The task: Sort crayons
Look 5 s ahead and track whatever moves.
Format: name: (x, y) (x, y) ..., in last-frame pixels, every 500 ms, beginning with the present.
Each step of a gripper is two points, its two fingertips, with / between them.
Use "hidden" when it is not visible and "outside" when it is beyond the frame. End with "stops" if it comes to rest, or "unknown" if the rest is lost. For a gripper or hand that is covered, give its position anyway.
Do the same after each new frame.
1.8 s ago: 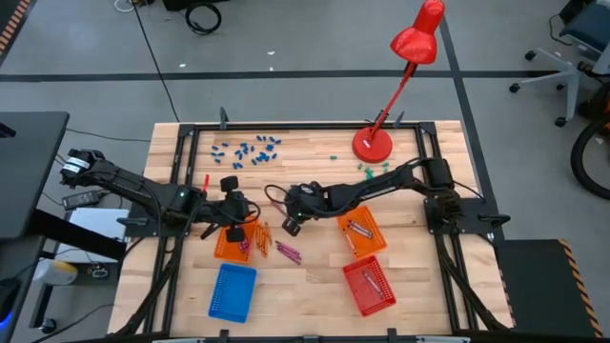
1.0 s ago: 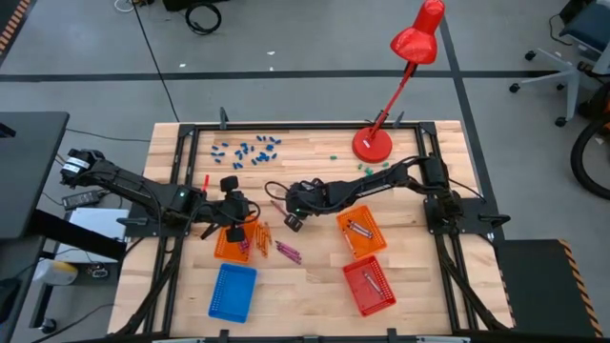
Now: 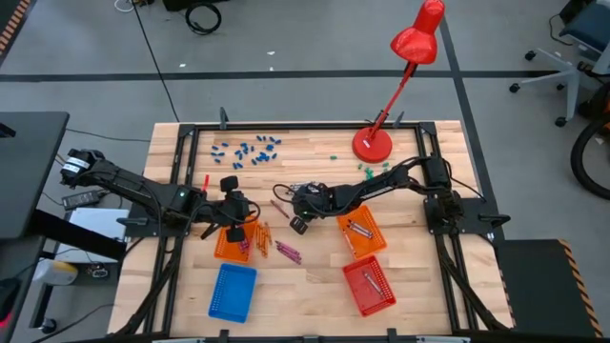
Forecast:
silver crayon: hidden hidden (305, 212) (307, 216) (313, 224) (323, 240) hidden (353, 276) hidden hidden (367, 284)
robot's right gripper: (300, 213)/(302, 212) (302, 215)/(302, 214) (303, 214)/(304, 213) (306, 217)/(307, 216) (314, 225)/(314, 224) (325, 241)/(325, 240) (335, 258)/(336, 257) (353, 279)/(354, 278) (365, 285)/(366, 284) stops

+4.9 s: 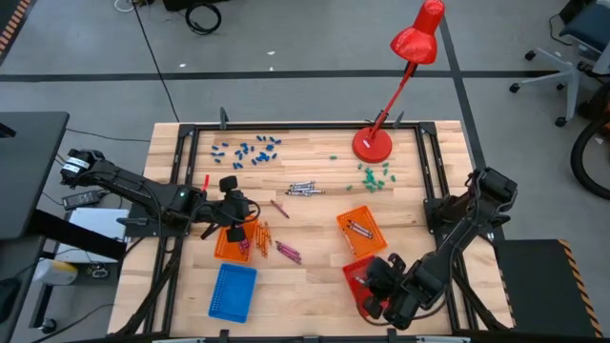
robot's left gripper: (254, 204)/(255, 211) (254, 204)/(255, 211) (254, 205)/(255, 212) (254, 205)/(255, 212) (254, 205)/(255, 212) (261, 213)/(262, 220) (274, 210)/(274, 217) (280, 205)/(280, 212) stops
robot's right gripper: (365, 285)/(365, 284) (368, 285)/(368, 284) (368, 290)/(368, 289) (368, 292)/(370, 289) (366, 289)/(370, 282) (349, 253)/(354, 245) (319, 237)/(322, 229) (312, 212)/(315, 204) (310, 217)/(314, 210) stops

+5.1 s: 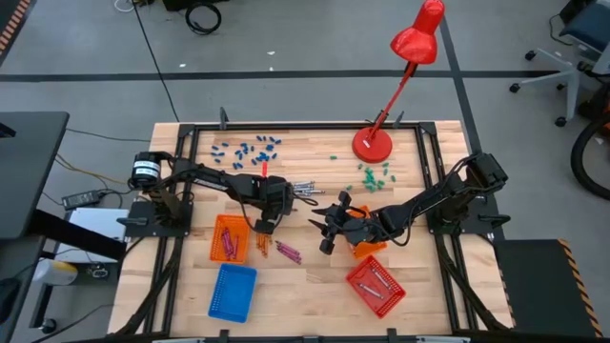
pink crayon: hidden (284, 212) (280, 210) (273, 203) (265, 198) (253, 197) (242, 198) (230, 206) hidden hidden hidden
robot's left gripper: (280, 207)/(279, 213) (279, 211)/(279, 213) (277, 208)/(277, 210) (273, 201)/(272, 203) (258, 197)/(258, 199) (245, 194)/(245, 196) (237, 198)/(237, 200) (223, 210)/(223, 212) (219, 215)/(221, 216) (225, 227)/(226, 229) (226, 237)/(228, 238)
robot's right gripper: (309, 219)/(312, 212) (309, 220)/(312, 212) (309, 220)/(312, 212) (309, 220)/(312, 213) (309, 221)/(312, 214) (309, 222)/(312, 214) (309, 222)/(312, 214) (309, 222)/(312, 214) (308, 224)/(311, 216) (309, 233)/(311, 225) (315, 252)/(316, 243)

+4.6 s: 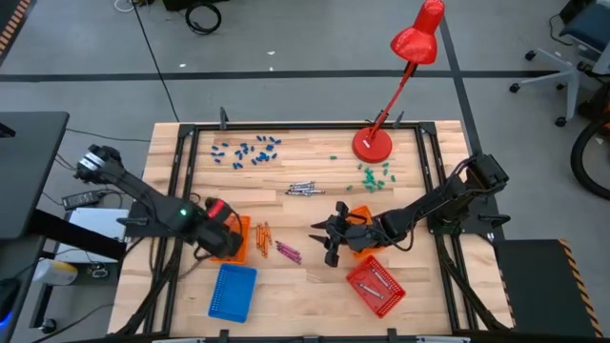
robot's left gripper: (225, 230)/(227, 232) (229, 239)/(231, 240) (230, 246)/(232, 247) (227, 246)/(234, 248) (244, 230)/(252, 233) (273, 233)/(280, 236) (296, 234)/(300, 242) (294, 240)/(295, 248) stops
robot's right gripper: (309, 235)/(311, 227) (317, 255)/(319, 247) (322, 270)/(323, 261) (321, 271)/(321, 262) (321, 267)/(320, 258) (330, 264)/(329, 256) (330, 258)/(328, 249) (317, 246)/(316, 238) stops

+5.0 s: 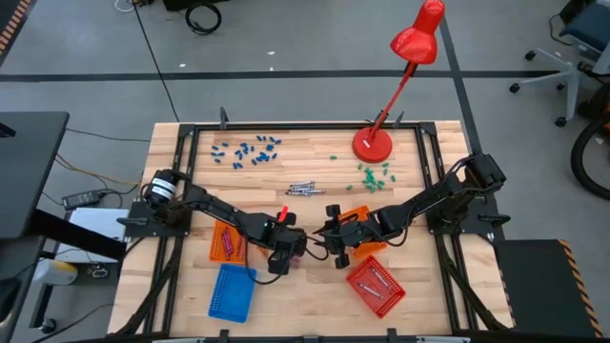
pink crayon: (289, 252) (284, 266) (278, 279) (276, 285) (276, 286) (275, 286) (275, 286) (275, 286) (275, 286) hidden hidden
robot's left gripper: (293, 242)/(292, 250) (291, 245)/(291, 249) (290, 247)/(290, 248) (279, 247)/(278, 249) (235, 241)/(235, 242) (233, 236)/(232, 237) (233, 237)/(230, 239) (234, 237)/(231, 240) (253, 232)/(251, 235) (286, 268)/(284, 272) (287, 280)/(284, 291)

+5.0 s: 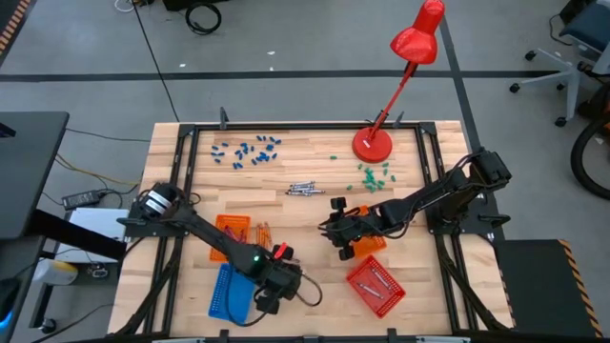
robot's left gripper: (287, 280)/(284, 291) (281, 283)/(278, 292) (277, 283)/(275, 292) (275, 289)/(275, 289) (280, 277)/(280, 279) (271, 255)/(271, 257) (252, 249)/(251, 251) (237, 239)/(236, 241) (231, 240)/(229, 241) (235, 245)/(233, 247) (234, 238)/(229, 245)
robot's right gripper: (321, 233)/(320, 225) (320, 235)/(319, 226) (319, 235)/(318, 226) (319, 235)/(318, 227) (319, 236)/(318, 228) (319, 237)/(318, 229) (320, 239)/(318, 231) (321, 246)/(319, 238) stops

